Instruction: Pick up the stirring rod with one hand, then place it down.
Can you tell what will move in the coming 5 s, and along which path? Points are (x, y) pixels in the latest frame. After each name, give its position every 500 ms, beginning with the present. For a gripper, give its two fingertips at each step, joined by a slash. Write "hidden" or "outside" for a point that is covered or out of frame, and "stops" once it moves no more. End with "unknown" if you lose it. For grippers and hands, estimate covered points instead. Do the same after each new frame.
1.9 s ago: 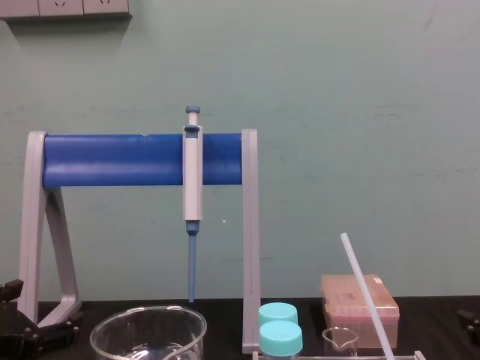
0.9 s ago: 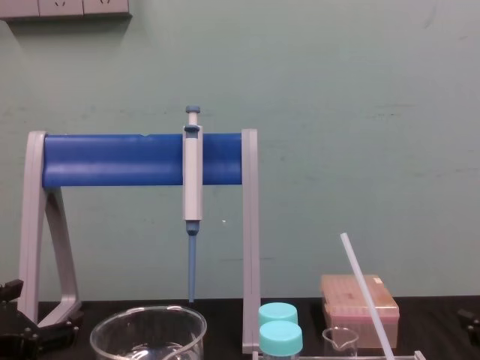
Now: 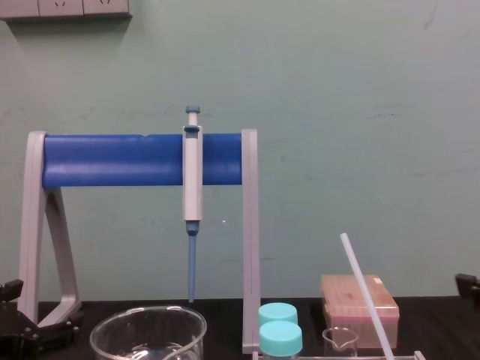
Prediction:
white translucent stirring rod: (382, 335) (382, 335) (382, 335) (382, 335) (382, 335) (382, 335) (385, 331) (388, 327) (392, 315) (403, 268) (406, 212)
right black gripper: (478, 299)/(458, 283) (434, 289)/(438, 273) (388, 279)/(418, 263) (349, 280)/(393, 262) (329, 293)/(373, 276) (326, 292)/(365, 279) (338, 286)/(364, 277) (349, 280)/(363, 274) (362, 266)/(366, 263) (377, 217)/(380, 214) (382, 161)/(385, 160)

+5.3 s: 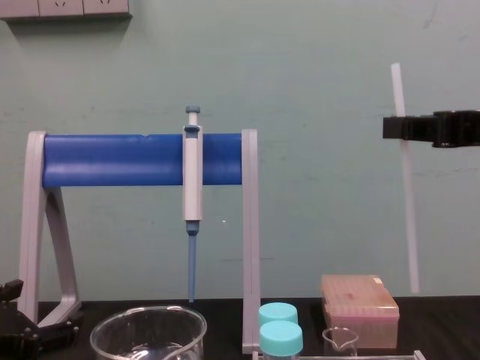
white translucent stirring rod: (407, 178) (406, 176) (405, 175) (406, 175) (406, 175) (406, 175) (406, 187) (406, 206) (406, 225) (402, 250) (397, 276)
right black gripper: (385, 128)/(389, 127) (383, 126)/(386, 125) (382, 125)/(386, 124) (382, 126)/(386, 124) (383, 126)/(386, 124) (383, 126)/(386, 124) (383, 137)/(388, 135) (384, 156)/(390, 153) (385, 174)/(392, 171) (382, 198)/(389, 195) (377, 223)/(385, 220)

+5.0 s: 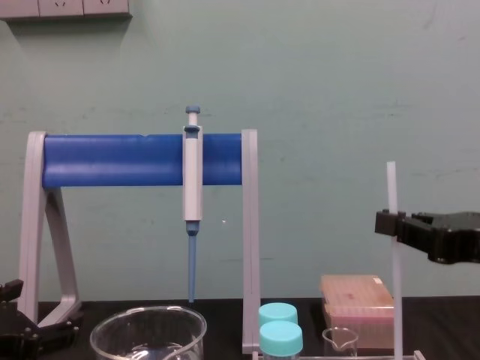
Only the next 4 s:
white translucent stirring rod: (397, 276) (392, 305) (395, 322) (387, 328) (384, 331) (381, 333) stops
right black gripper: (377, 223)/(385, 220) (373, 254)/(381, 250) (376, 271)/(383, 267) (367, 276)/(390, 267) (403, 274)/(413, 265) (439, 273)/(435, 263) (443, 288)/(435, 276) (438, 297)/(430, 285) (439, 296)/(432, 284)

